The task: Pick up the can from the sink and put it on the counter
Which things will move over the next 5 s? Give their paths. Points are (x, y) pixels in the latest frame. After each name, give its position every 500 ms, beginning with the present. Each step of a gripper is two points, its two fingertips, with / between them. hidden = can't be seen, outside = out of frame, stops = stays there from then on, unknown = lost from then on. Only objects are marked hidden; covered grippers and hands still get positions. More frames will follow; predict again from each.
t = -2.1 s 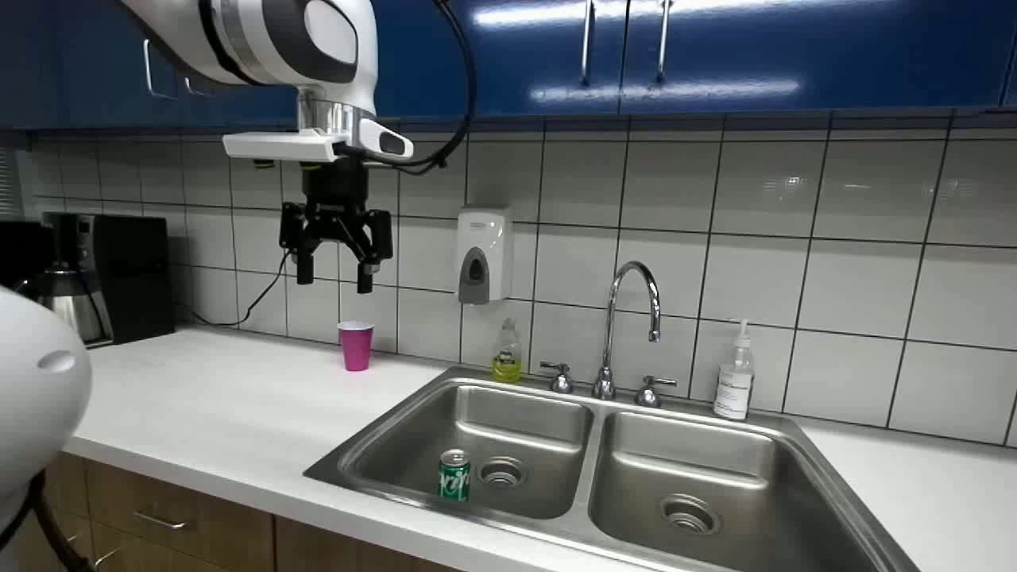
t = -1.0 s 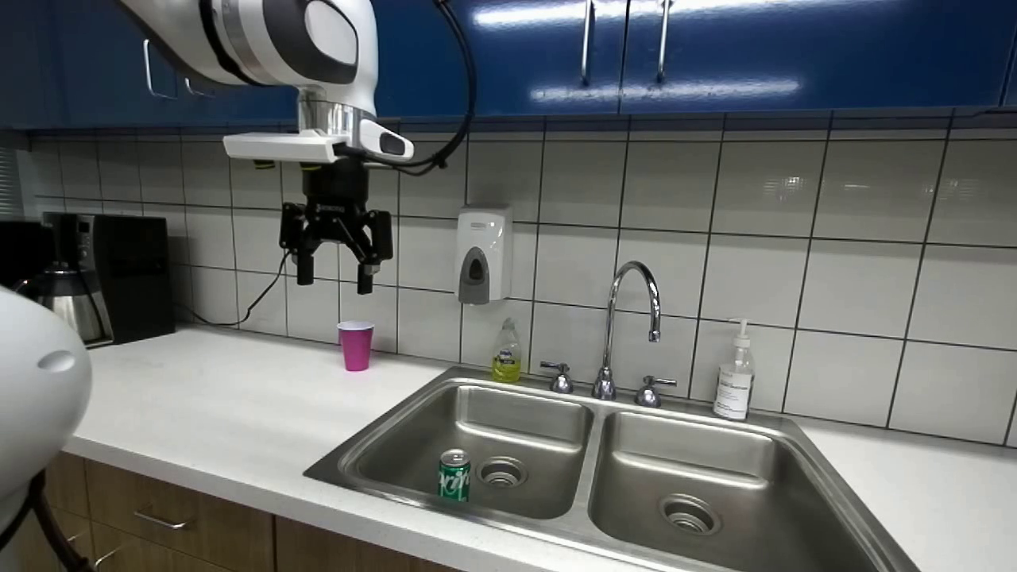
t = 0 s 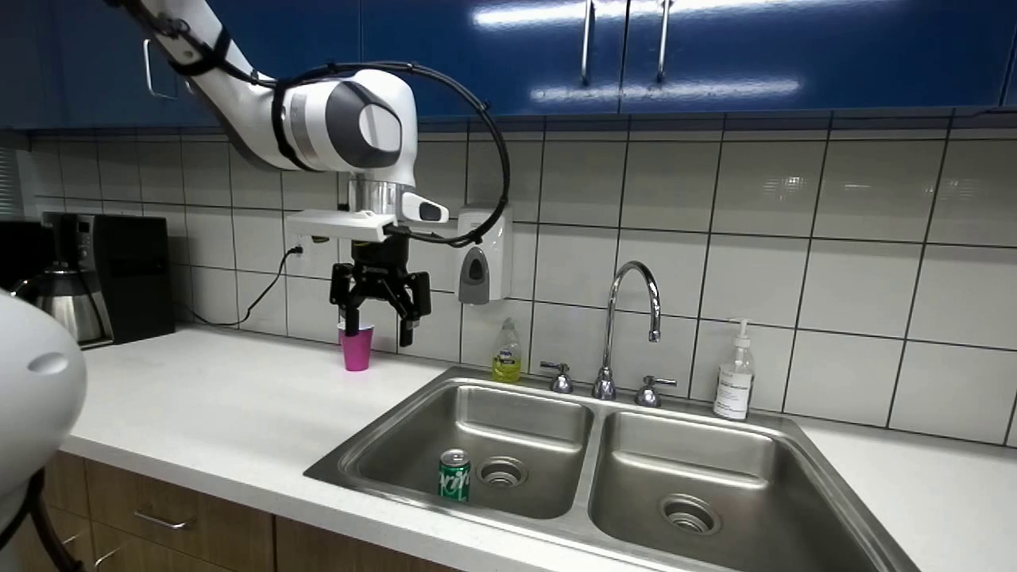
gripper: (406, 345)/(355, 337) (443, 386)/(394, 378) (455, 423)/(406, 415) (469, 449)/(421, 441) (477, 460)/(430, 452) (473, 469)/(427, 461) (470, 478)/(424, 469) (474, 482)/(428, 473) (477, 481)/(432, 473) (477, 480)/(432, 472) (469, 484)/(438, 478)

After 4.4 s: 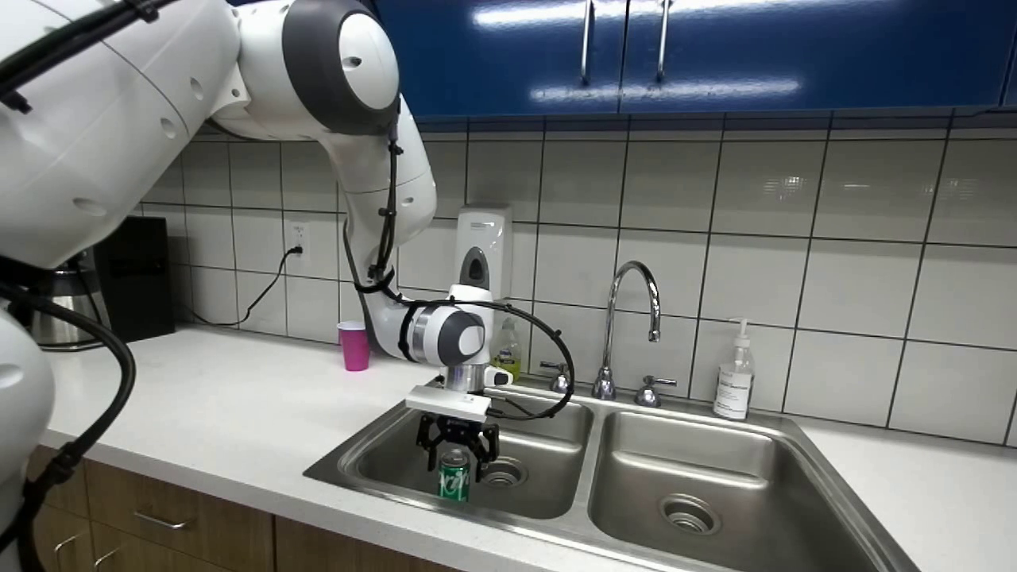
green soda can: (454, 478) (454, 478) (453, 478) (456, 464) (448, 431) (415, 404) (382, 395) (350, 387) (321, 382) (318, 399) (318, 406)
gripper: (477, 480)/(432, 472) (472, 483)/(435, 476) (469, 484)/(439, 479) (472, 466)/(442, 460) (464, 432)/(434, 427) (434, 406)/(402, 402) (396, 387)/(362, 384) (351, 380)/(316, 379) (339, 381)/(304, 381) (336, 396)/(301, 398) (336, 400)/(302, 401)

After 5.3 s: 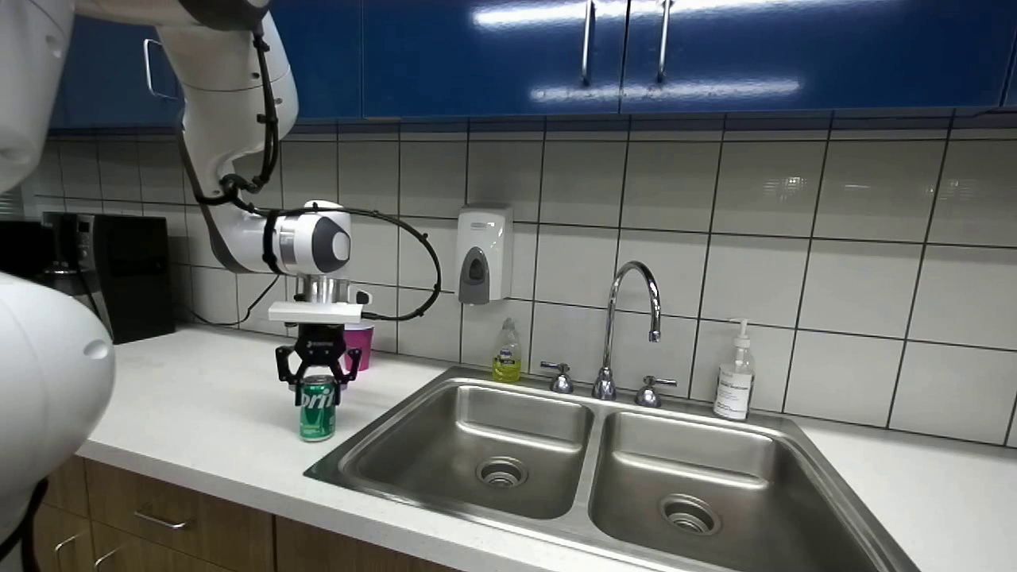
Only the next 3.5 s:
gripper: (336, 403)/(301, 405) (338, 403)/(298, 405) (345, 394)/(293, 395) (344, 375)/(291, 377) (342, 363)/(288, 366) (354, 354)/(299, 356) (372, 354)/(317, 354) (387, 356)/(333, 353)

